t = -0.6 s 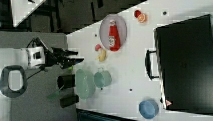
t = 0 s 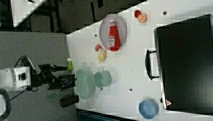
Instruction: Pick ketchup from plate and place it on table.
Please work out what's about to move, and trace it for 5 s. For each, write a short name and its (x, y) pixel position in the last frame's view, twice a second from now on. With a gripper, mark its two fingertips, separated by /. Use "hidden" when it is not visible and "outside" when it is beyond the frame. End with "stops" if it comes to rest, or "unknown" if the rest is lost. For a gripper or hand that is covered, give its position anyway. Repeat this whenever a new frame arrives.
red ketchup bottle: (114, 37) (114, 37) (114, 37) (114, 37) (114, 37) (112, 36) (111, 35) (106, 34) (102, 34) (92, 37) (90, 42)
black robot gripper: (68, 68)/(77, 79) (83, 62)/(90, 69) (98, 55)/(103, 59) (109, 48)/(113, 50) (116, 44)/(119, 45) (118, 42)/(121, 43) (119, 40)/(121, 41) (114, 40)/(117, 41) (109, 40)/(112, 42) (99, 48)/(103, 48) (95, 56)/(100, 56)

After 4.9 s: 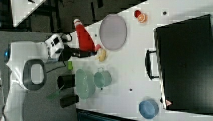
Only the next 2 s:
red ketchup bottle: (85, 39) (103, 51) (120, 62) (123, 60) (127, 58)
black robot gripper: (91, 53)/(97, 53) (108, 65)/(113, 64) (123, 75)/(127, 74) (113, 67)/(120, 69) (104, 58)/(113, 63)

